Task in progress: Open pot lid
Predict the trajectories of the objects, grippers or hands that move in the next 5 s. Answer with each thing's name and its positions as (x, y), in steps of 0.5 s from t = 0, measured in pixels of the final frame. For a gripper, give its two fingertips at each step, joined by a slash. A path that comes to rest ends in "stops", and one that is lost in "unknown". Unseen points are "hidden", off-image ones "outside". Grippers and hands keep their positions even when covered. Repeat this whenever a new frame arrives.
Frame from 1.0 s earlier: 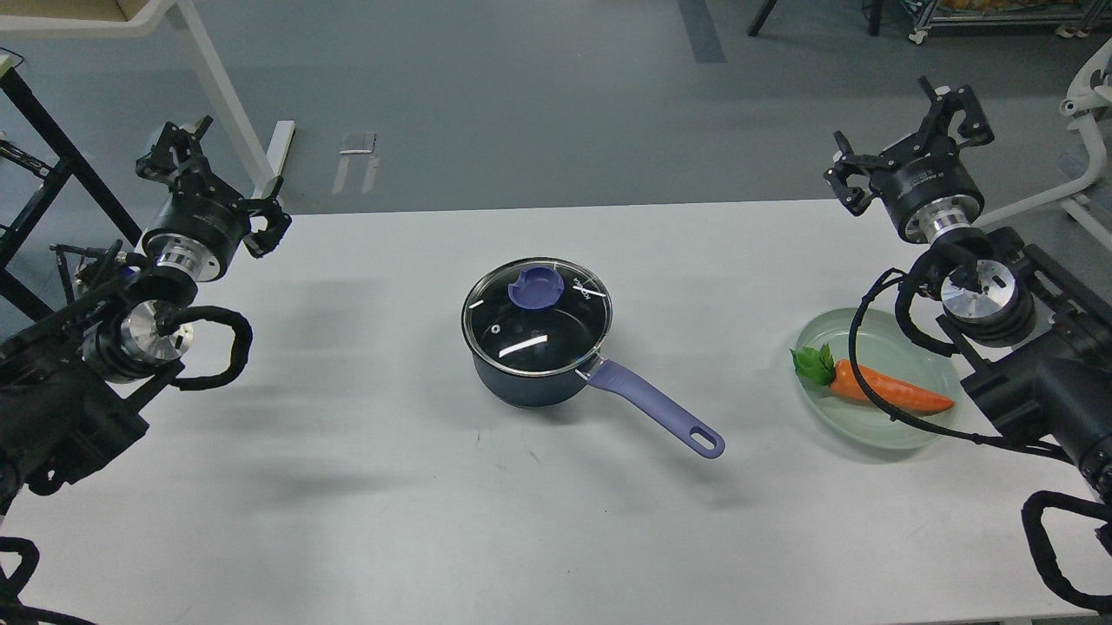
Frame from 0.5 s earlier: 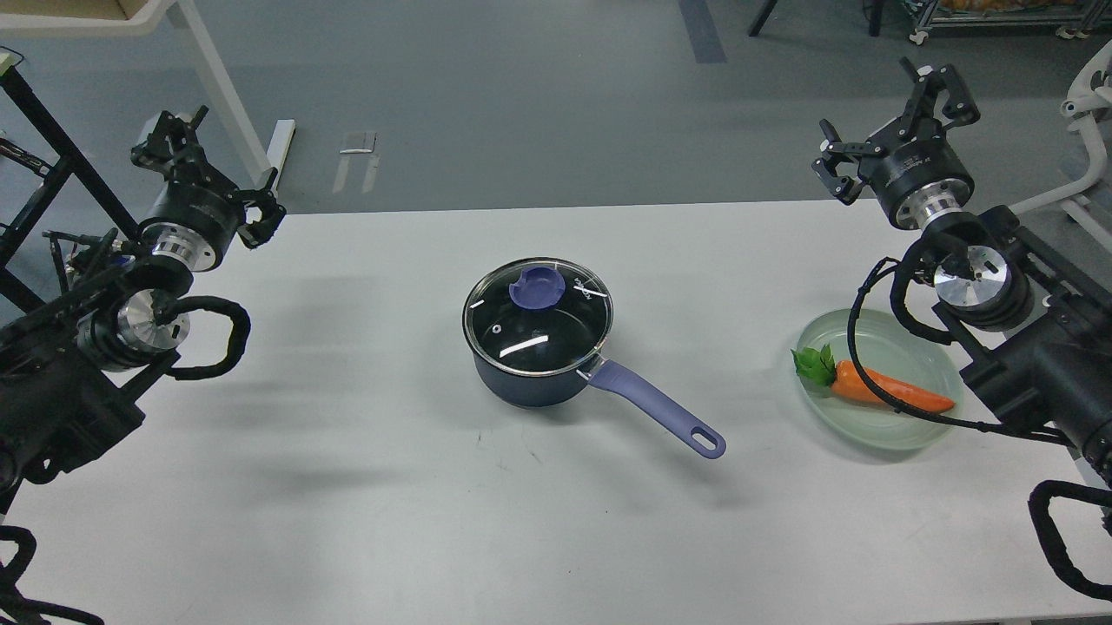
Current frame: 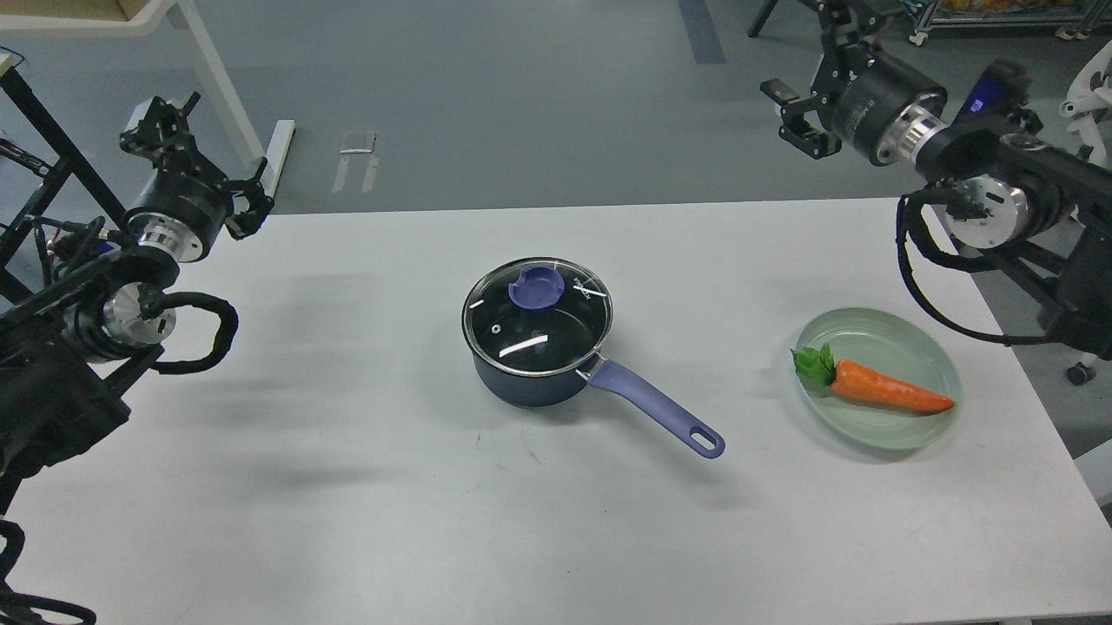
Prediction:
glass lid with purple knob: (537, 316) (537, 316) (537, 316) (539, 314) (538, 314) (537, 314) (537, 314) (537, 316) (538, 317) (520, 305) (418, 240)
robot's left gripper: (180, 95)/(245, 155) (205, 72)/(258, 140) (228, 77)/(278, 145) (223, 74)/(274, 143) (280, 74)/(317, 146) (450, 72)/(424, 112) (545, 258)/(499, 219) (572, 297)/(529, 253) (563, 313)/(525, 273) (563, 302)/(544, 281) (390, 209)/(366, 191)
robot's right gripper: outside/(749, 78) (583, 238)/(641, 240) (615, 426)/(656, 393) (630, 428)/(659, 403) (640, 424)/(652, 414) stops

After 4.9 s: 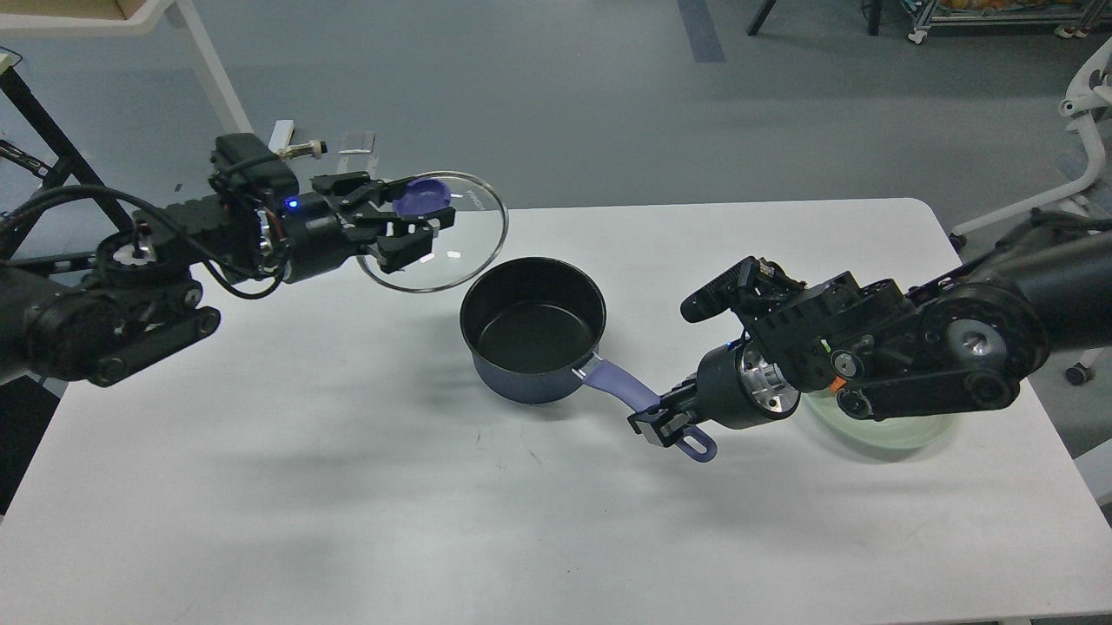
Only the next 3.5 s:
glass lid with purple knob: (433, 231) (359, 279) (285, 326) (231, 361) stops
robot's left gripper: (449, 209)/(427, 190) (230, 298)/(201, 284) (252, 349)/(204, 329) (230, 305)/(168, 296) (189, 183)/(133, 203) (182, 97)/(187, 160) (244, 72)/(287, 136) (241, 90)/(299, 148)
robot's right gripper: (637, 420)/(646, 413) (634, 421)/(644, 413) (635, 415)/(646, 406) (627, 420)/(656, 398) (602, 356)/(658, 330) (720, 50)/(749, 105) (844, 33)/(797, 107) (885, 57)/(812, 110)

